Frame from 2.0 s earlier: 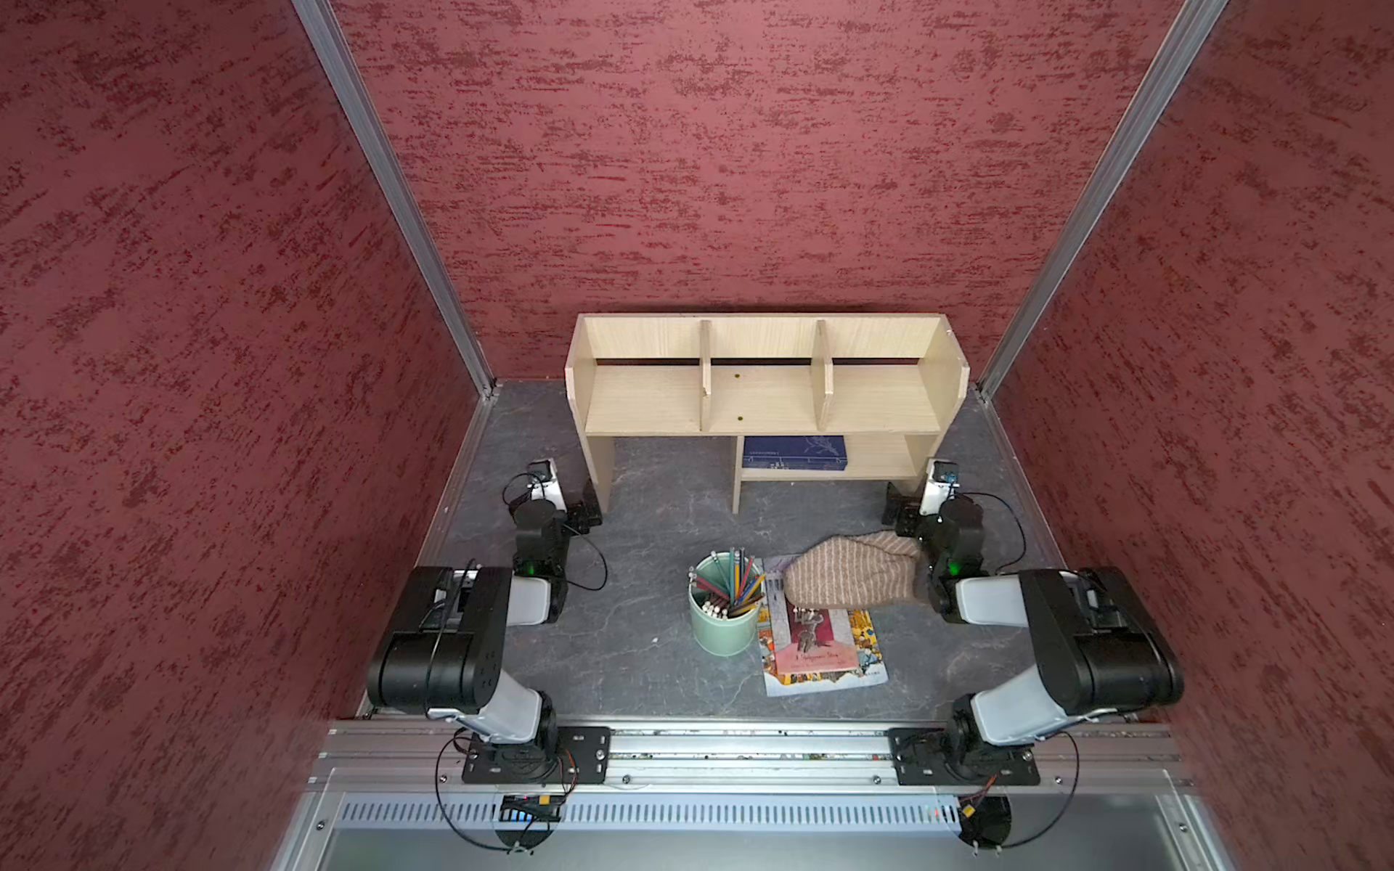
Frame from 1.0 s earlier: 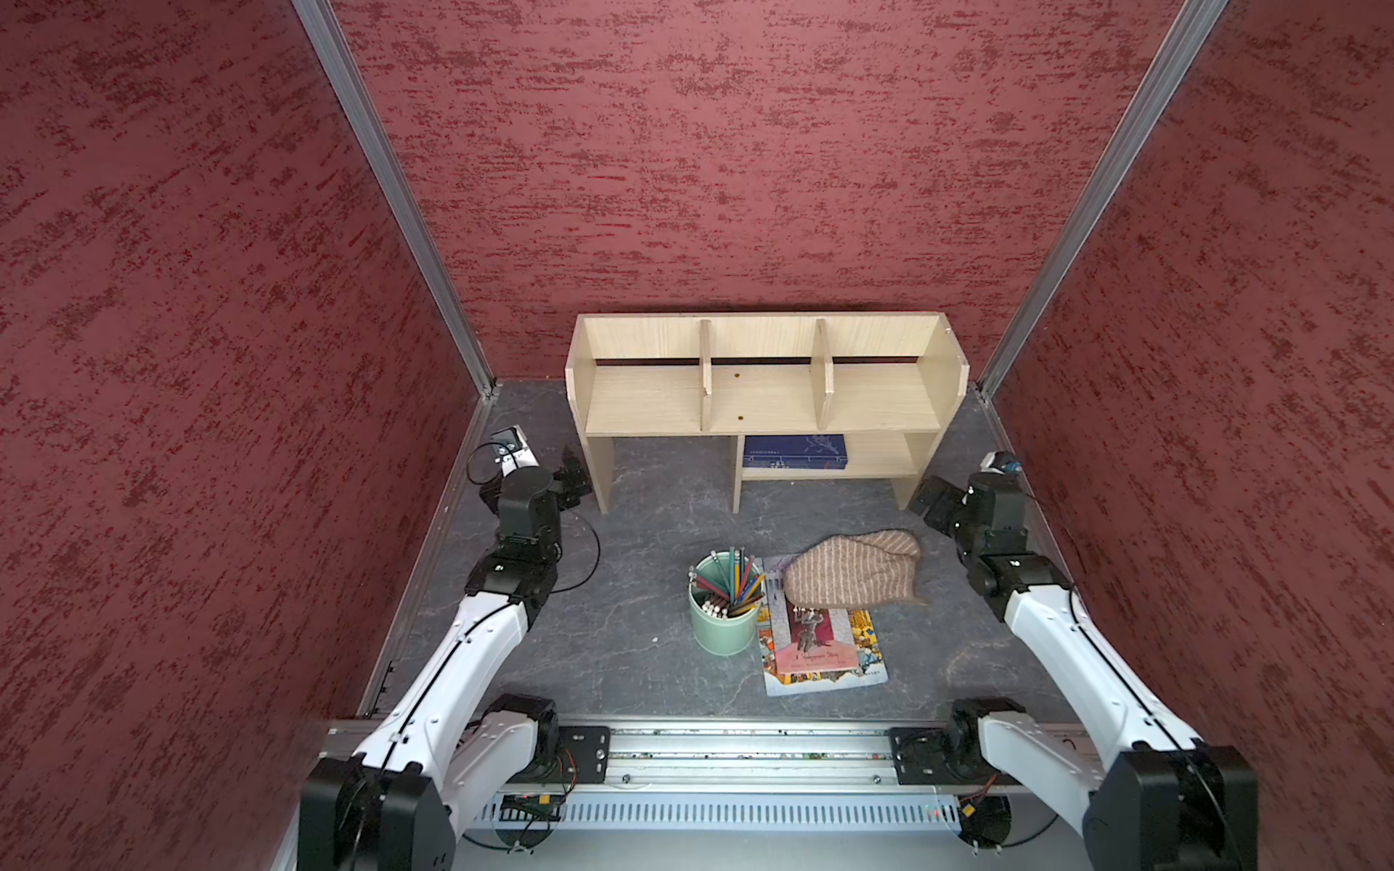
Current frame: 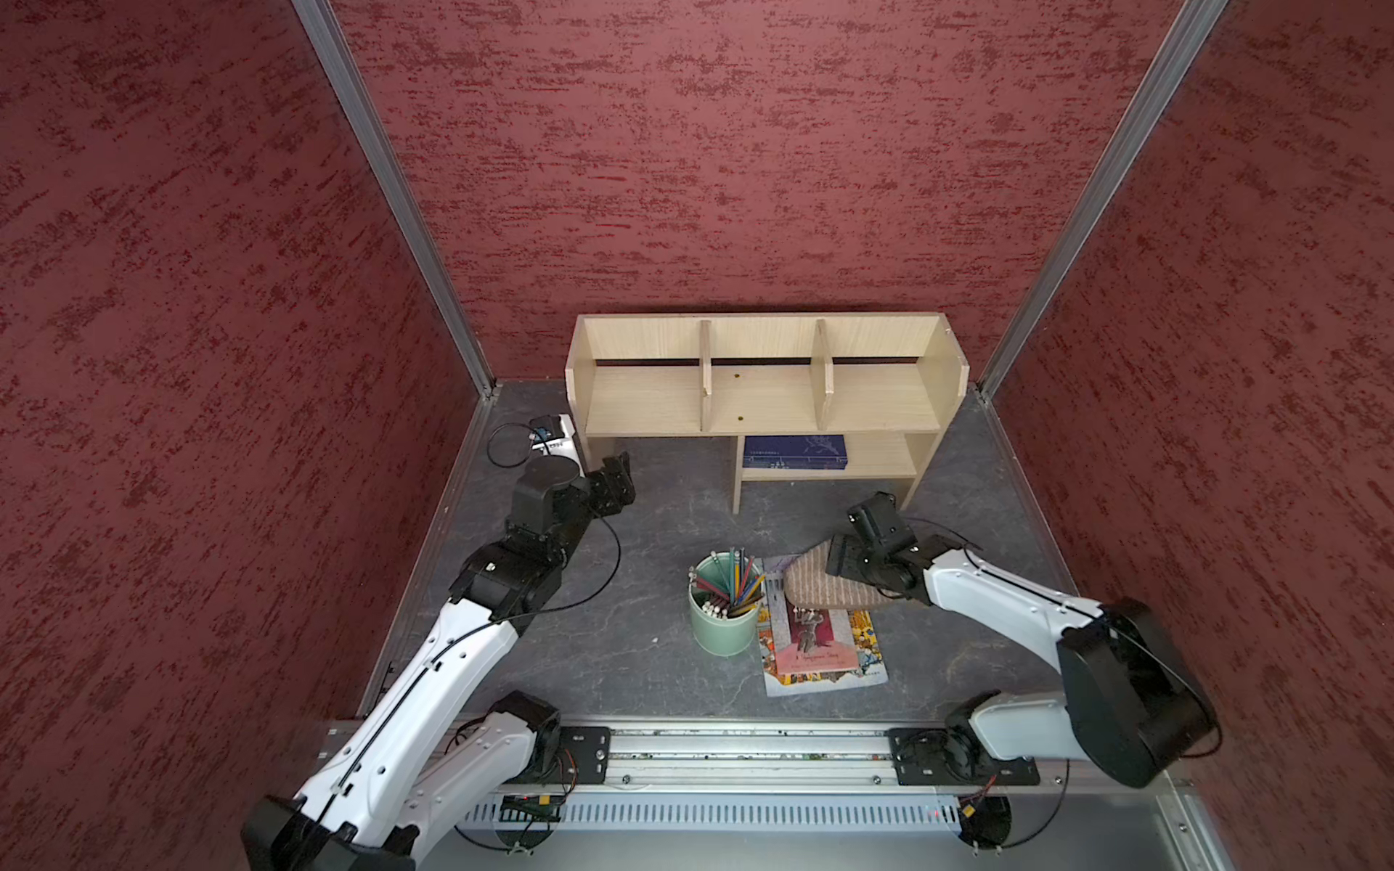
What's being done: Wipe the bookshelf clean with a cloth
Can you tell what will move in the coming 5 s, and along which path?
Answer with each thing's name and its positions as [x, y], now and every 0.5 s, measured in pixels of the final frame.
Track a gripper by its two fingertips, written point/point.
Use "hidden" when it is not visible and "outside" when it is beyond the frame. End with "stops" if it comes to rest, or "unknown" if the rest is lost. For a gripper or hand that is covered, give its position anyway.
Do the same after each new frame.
beige striped cloth: [843, 573] [854, 527] [803, 500] [726, 485] [738, 506] [793, 459] [746, 457] [840, 460] [897, 480] [832, 507] [744, 505]
robot's left gripper: [579, 466]/[626, 455] [570, 469]/[618, 458] [539, 392]/[589, 370] [574, 381]/[609, 372] [578, 386]/[598, 382] stops
robot's right gripper: [830, 556]/[876, 566] [863, 534]/[865, 534] [862, 433]/[864, 433] [733, 464]/[735, 464] [744, 493]/[746, 492] [815, 440]/[818, 440] [747, 435]/[749, 434] [886, 425]/[888, 426] [922, 484]/[924, 484] [843, 488]/[844, 488] [750, 487]/[751, 486]

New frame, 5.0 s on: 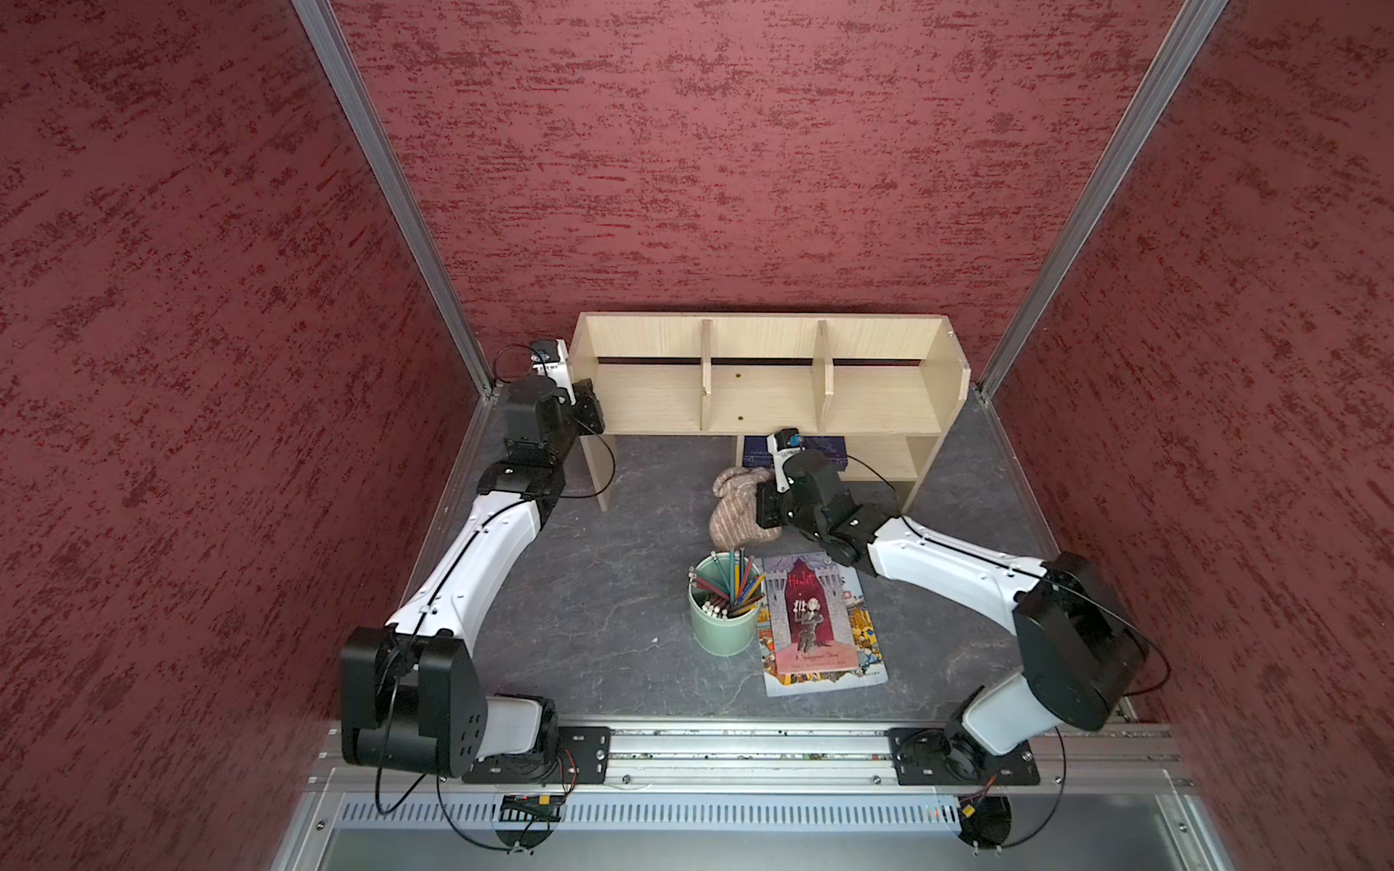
beige striped cloth: [745, 507] [704, 482] [627, 468] [588, 479] [599, 512] [610, 462] [734, 429] [731, 433] [725, 466] [721, 491] [694, 488]
robot's right gripper: [754, 487]/[756, 487] [746, 431]/[748, 431] [646, 445]/[648, 444] [601, 460]/[603, 459] [609, 490]/[611, 490] [636, 437]/[638, 436] [761, 426]/[763, 426] [747, 425]/[749, 425] [748, 454]/[750, 454] [737, 475]/[739, 475] [710, 437]/[712, 437]

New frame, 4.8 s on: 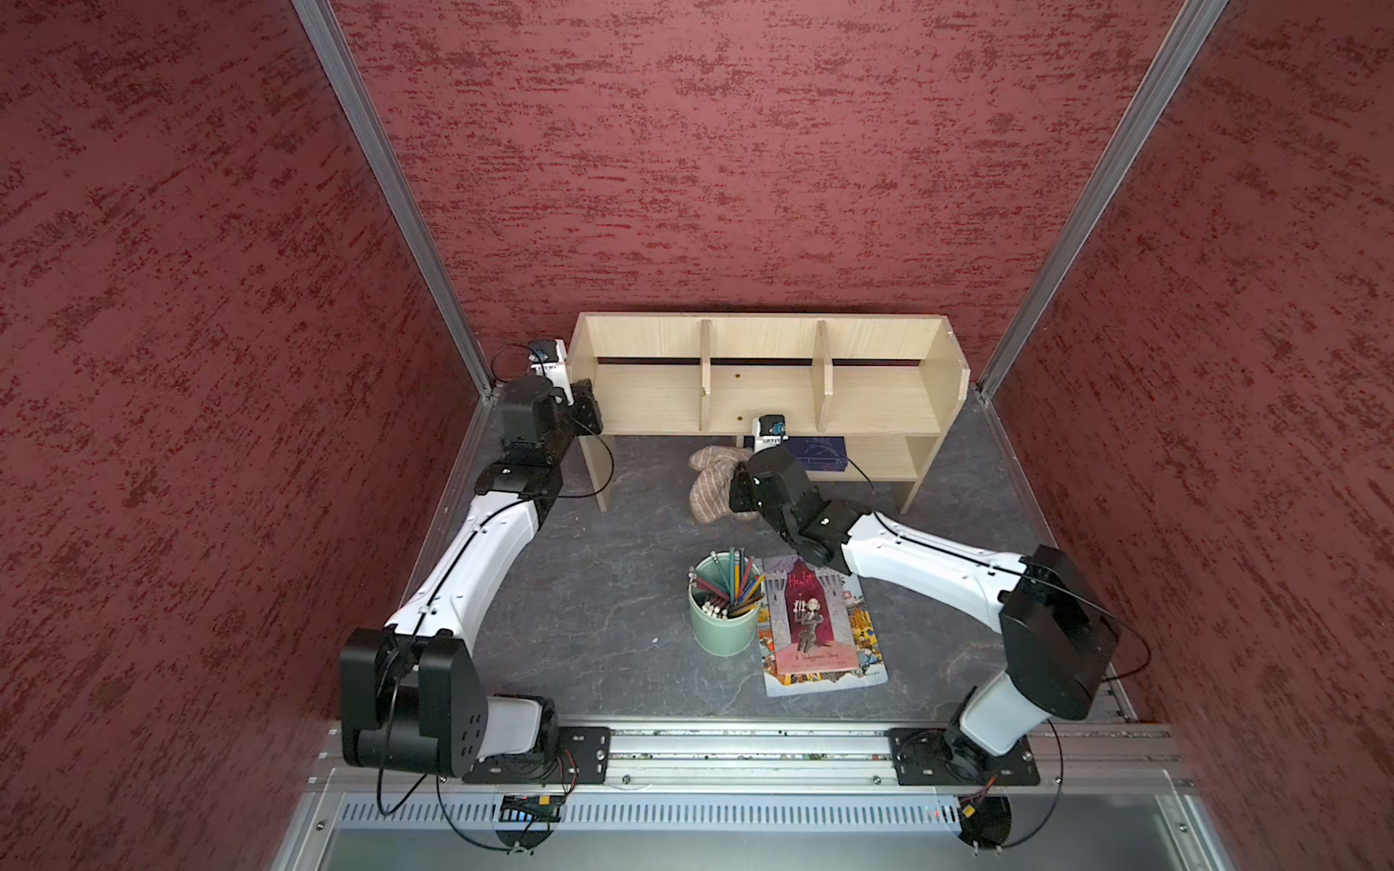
beige striped cloth: [719, 483] [658, 494] [596, 504] [595, 481] [738, 458] [820, 451] [797, 467] [843, 473] [899, 501] [833, 509] [757, 481]
robot's right gripper: [736, 466]/[738, 466] [634, 443]/[636, 443] [603, 486]/[605, 485] [617, 455]/[619, 455] [737, 438]/[739, 438] [883, 427]/[886, 428] [770, 449]/[772, 449] [904, 432]/[907, 433] [923, 502]/[925, 502] [843, 496]/[845, 496] [774, 440]/[776, 440]

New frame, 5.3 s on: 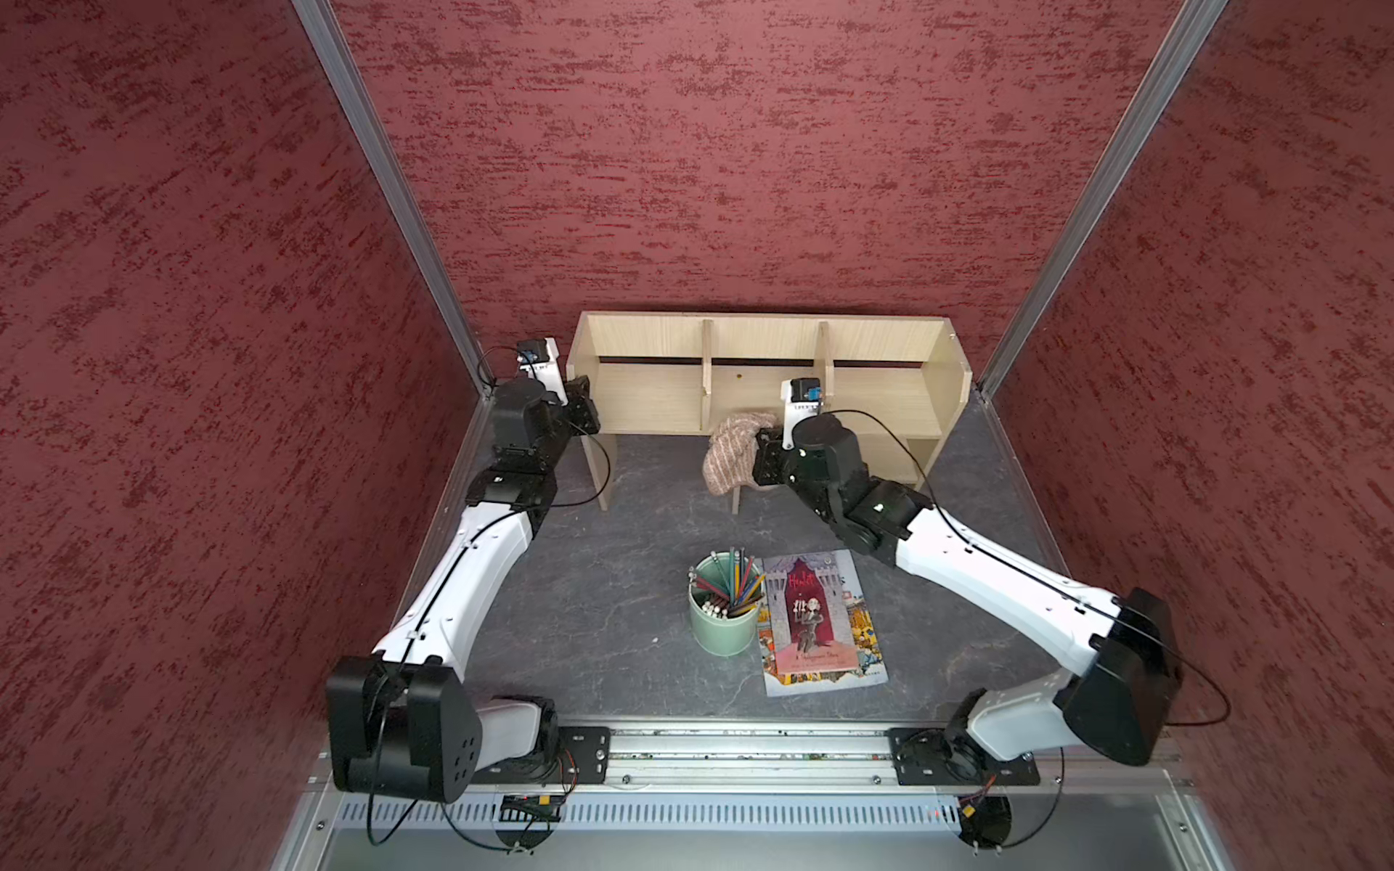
beige striped cloth: [738, 451] [775, 502] [855, 509] [913, 487] [914, 415] [859, 407] [881, 343] [950, 332] [886, 335] [848, 344] [854, 375]
robot's right gripper: [756, 432]/[758, 431] [744, 494]/[746, 494] [862, 490]/[864, 490] [941, 467]/[943, 467] [928, 396]/[930, 396] [860, 378]/[863, 379] [897, 315]/[899, 316] [996, 324]/[999, 324] [878, 308]/[880, 308] [836, 333]/[838, 333] [851, 357]/[854, 356]

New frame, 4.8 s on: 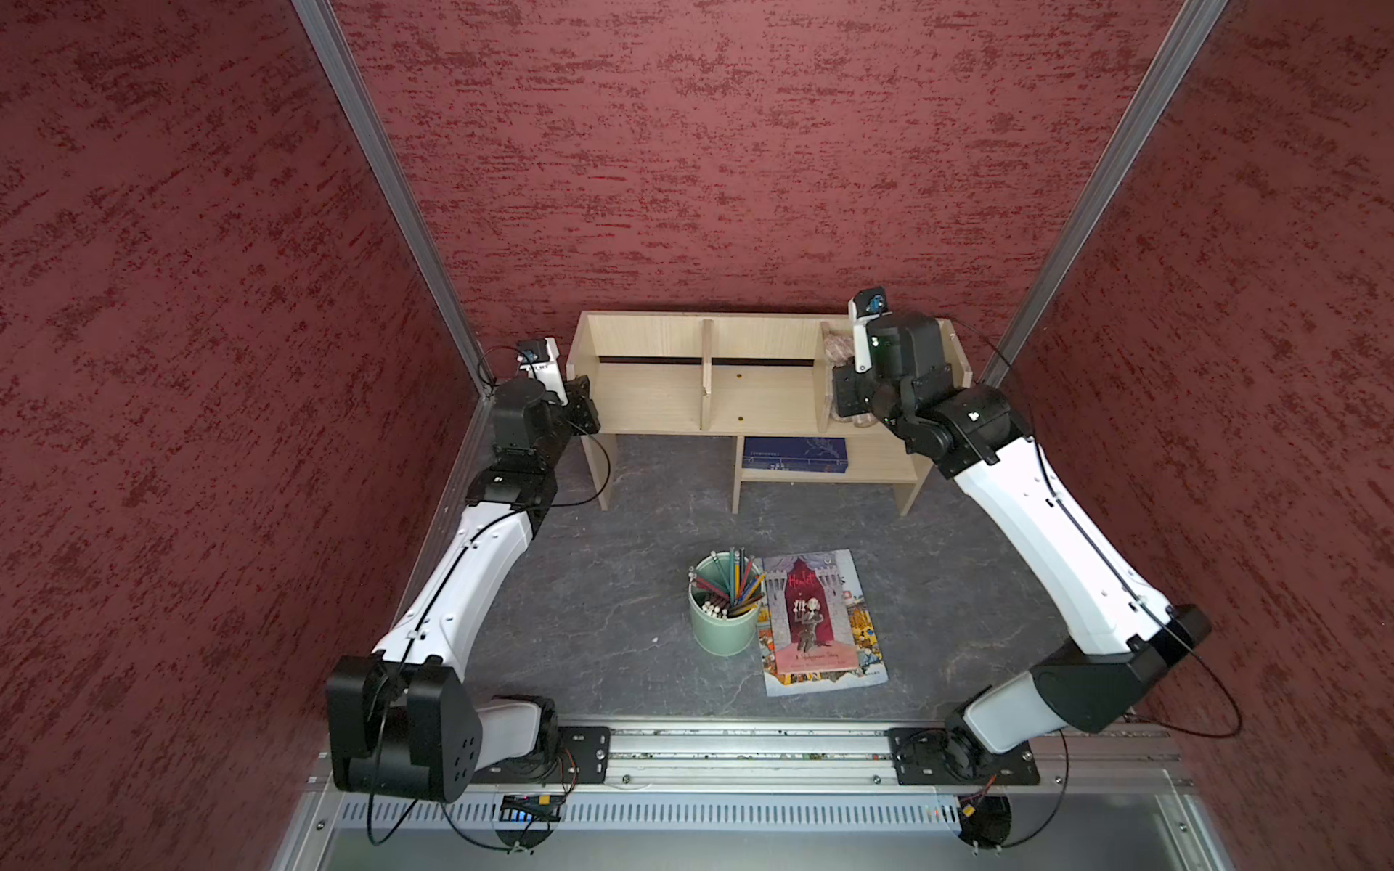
beige striped cloth: [854, 379] [883, 363] [926, 346] [948, 377] [911, 369] [880, 389] [864, 403] [864, 403] [863, 399] [864, 406] [866, 410]
robot's right gripper: [849, 364]/[852, 363] [838, 282]/[841, 282] [968, 326]/[971, 326] [987, 398]/[989, 398] [940, 397]/[942, 397] [877, 380]/[886, 380] [876, 363]/[925, 365] [866, 373]/[909, 372] [887, 394]/[891, 394] [853, 381]/[857, 382] [894, 398]/[899, 399]

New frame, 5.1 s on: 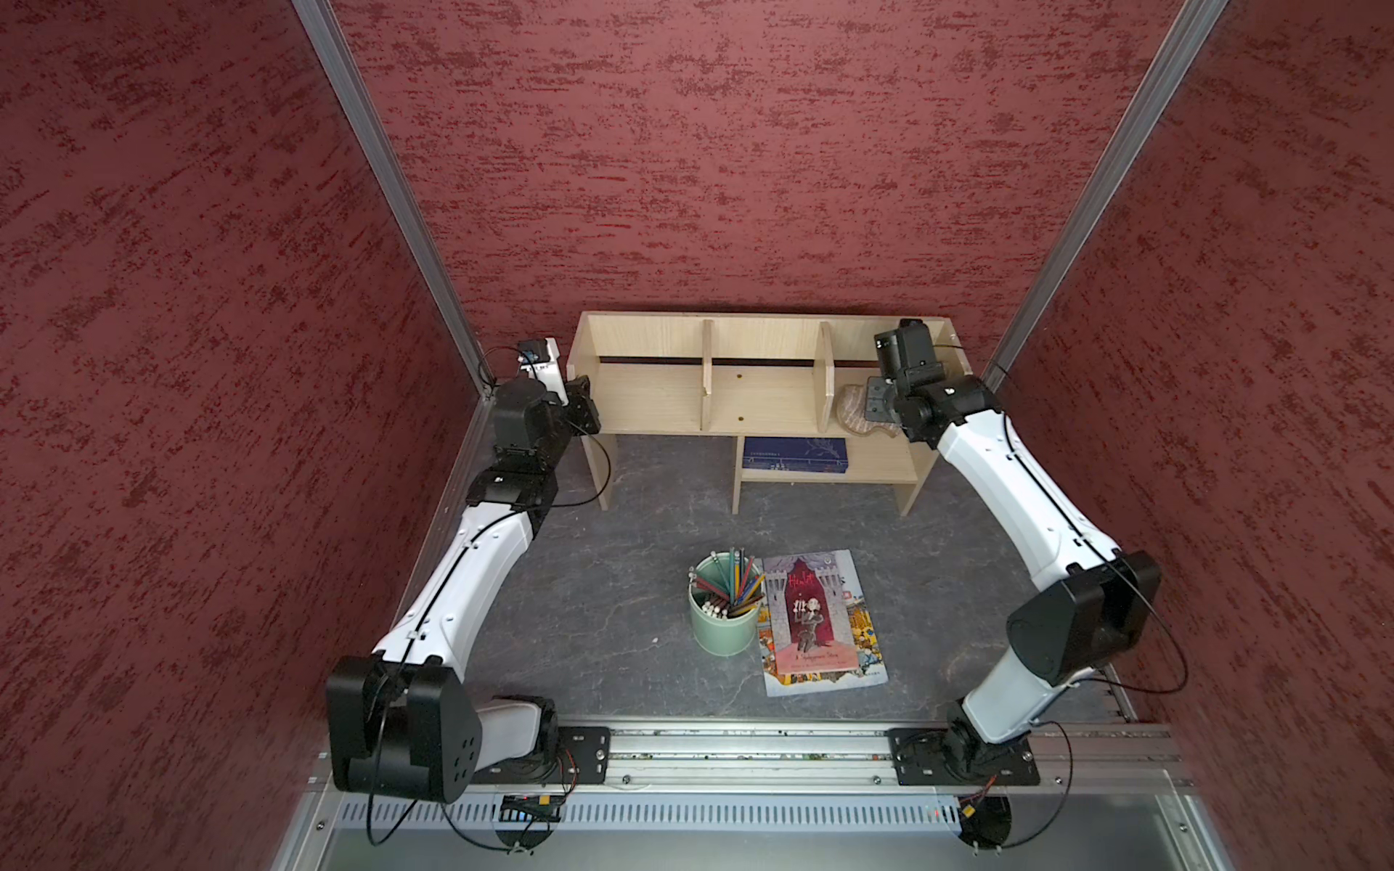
beige striped cloth: [867, 407] [865, 402] [876, 420] [826, 401] [741, 416] [737, 427] [742, 412] [755, 379] [744, 397] [742, 401] [738, 351]
robot's right gripper: [891, 395]/[895, 395] [866, 381]/[870, 381] [904, 407]/[908, 408] [829, 359]/[833, 359] [732, 378]/[746, 375] [743, 397]/[778, 390] [742, 370]/[745, 370] [772, 331]/[775, 331] [774, 384]/[777, 384] [771, 375]/[774, 375] [757, 329]/[760, 329]

